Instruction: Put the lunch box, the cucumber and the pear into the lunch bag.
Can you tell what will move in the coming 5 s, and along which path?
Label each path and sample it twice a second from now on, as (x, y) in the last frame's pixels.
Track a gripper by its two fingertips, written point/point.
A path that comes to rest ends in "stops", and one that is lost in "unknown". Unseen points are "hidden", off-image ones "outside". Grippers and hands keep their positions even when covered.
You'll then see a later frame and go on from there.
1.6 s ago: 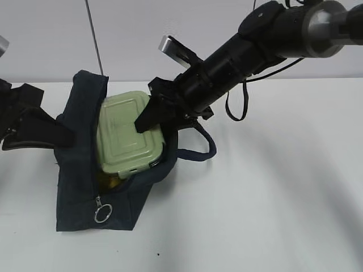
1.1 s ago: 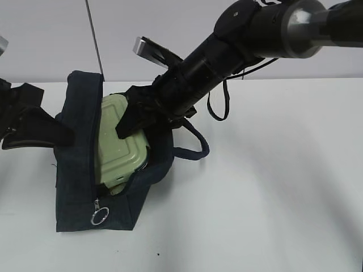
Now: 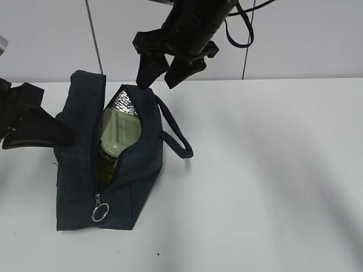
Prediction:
navy lunch bag: (108, 154) (120, 147) (133, 140) (162, 128) (185, 130) (189, 141) stops
green lunch box: (116, 136) (128, 132) (140, 127) (168, 116) (187, 119) (191, 126) stops
yellow pear: (105, 171) (119, 164) (132, 157) (161, 147) (183, 150) (186, 158) (190, 160) stops
robot's left gripper: (72, 139)/(72, 139) (71, 138)/(71, 138) (75, 129)/(75, 129) (135, 111)/(135, 111) (149, 110)/(149, 110) (155, 123)/(155, 123) (151, 126)/(163, 117) (131, 128)/(145, 125) (136, 159)/(151, 160) (129, 170)/(145, 173) (125, 140)/(142, 143)
robot's right gripper: (142, 86)/(166, 86) (146, 118)/(165, 117) (162, 121)/(163, 121) (203, 75)/(203, 75) (224, 89)/(224, 89) (218, 91)/(222, 88) (199, 96)/(222, 84) (191, 58)/(218, 49) (220, 2)/outside (266, 95)/(290, 78) (239, 194)/(263, 181)

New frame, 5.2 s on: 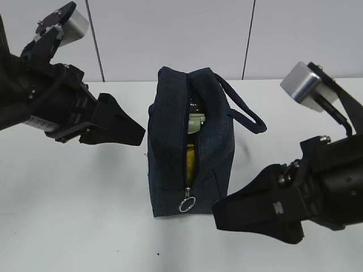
robot's left gripper: (124, 133)/(141, 136) (131, 122)/(148, 123) (143, 137)/(159, 136) (152, 134)/(168, 131) (162, 138)/(168, 137) (166, 139)/(166, 139) (167, 141)/(167, 141) (168, 141)/(168, 141) (170, 139)/(170, 139) (171, 138)/(171, 138) (170, 133)/(170, 133)
robot's right gripper: (218, 216)/(241, 207) (213, 242)/(235, 234) (208, 249)/(231, 242) (208, 248)/(230, 240) (208, 248)/(230, 240) (212, 243)/(230, 232) (209, 192)/(221, 194) (220, 197)/(228, 199) (217, 176)/(225, 171) (212, 203)/(220, 188) (204, 226)/(213, 209)

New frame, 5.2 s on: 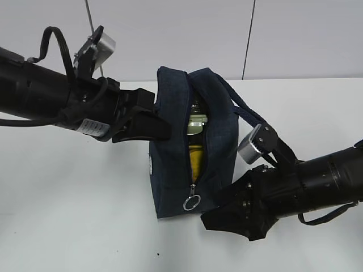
robot's right gripper: (204, 222)/(213, 203) (202, 214)/(211, 193) (197, 212)/(206, 191) (188, 228)/(197, 203) (192, 227)/(201, 203) (193, 226)/(202, 203) (187, 226)/(196, 204) (181, 217)/(191, 194) (187, 213)/(195, 198) (185, 213)/(193, 197) (182, 217)/(190, 199)

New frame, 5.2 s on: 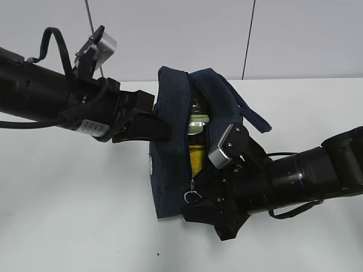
navy lunch bag: (195, 143) (194, 143) (194, 143) (194, 143) (194, 143) (192, 143) (192, 143) (191, 142) (190, 139) (188, 141) (187, 142)
robot's left gripper: (171, 133)/(171, 133) (171, 133)/(171, 133) (171, 134)/(171, 134) (171, 134)/(171, 134) (171, 134)/(171, 134) (172, 133)/(172, 133) (171, 136)/(178, 135) (167, 146)/(182, 144) (167, 147)/(177, 146) (171, 145)/(171, 145) (163, 160)/(163, 160)
robot's right gripper: (183, 215)/(190, 201) (186, 209)/(188, 206) (190, 208)/(190, 208) (195, 208)/(195, 208) (200, 191)/(200, 190) (199, 179)/(199, 179) (194, 160)/(194, 160) (188, 138)/(188, 138) (181, 106)/(181, 106) (178, 90)/(178, 90) (179, 87)/(179, 87)

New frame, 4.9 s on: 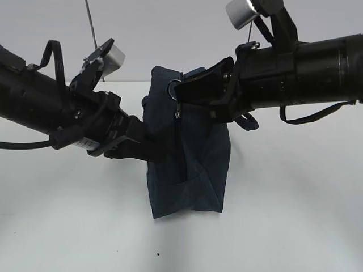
navy lunch bag: (187, 142) (185, 144) (184, 146) (184, 146) (184, 146) (185, 147) (185, 147) (185, 147) (185, 148) (184, 149) (184, 150)
robot's left gripper: (165, 156)/(165, 156) (160, 163)/(161, 163) (159, 165)/(159, 165) (158, 166)/(158, 166) (158, 166)/(158, 166) (158, 168)/(158, 168) (147, 166)/(163, 167) (127, 91)/(145, 80) (149, 73)/(164, 64) (164, 80)/(166, 79) (170, 86)/(171, 85)
robot's right gripper: (178, 89)/(178, 89) (178, 79)/(178, 78) (183, 62)/(184, 62) (192, 56)/(192, 56) (188, 58)/(189, 58) (186, 58)/(186, 58) (186, 59)/(186, 59) (186, 60)/(186, 60) (186, 61)/(186, 61) (185, 61)/(185, 61) (194, 62)/(195, 62)

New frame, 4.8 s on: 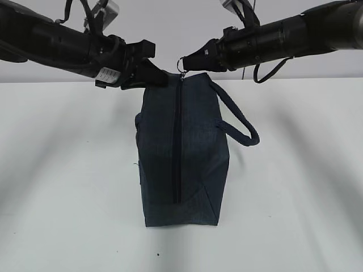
navy lunch bag: (183, 150) (185, 152) (187, 152) (181, 138) (183, 138) (178, 141) (174, 143) (173, 142) stops
robot's left gripper: (167, 82)/(168, 82) (175, 84)/(176, 84) (183, 80)/(184, 80) (188, 64)/(188, 63) (189, 67)/(190, 66) (181, 72)/(186, 68) (176, 63)/(189, 58) (115, 21)/(130, 16) (34, 32)/(55, 32) outside/(4, 41) outside
robot's right gripper: (187, 64)/(187, 64) (198, 62)/(199, 62) (202, 70)/(202, 70) (208, 74)/(208, 74) (209, 68)/(217, 70) (214, 62)/(224, 62) (233, 62)/(245, 58) (263, 59)/(279, 57) (290, 60)/(310, 60) (312, 20)/(334, 21) outside

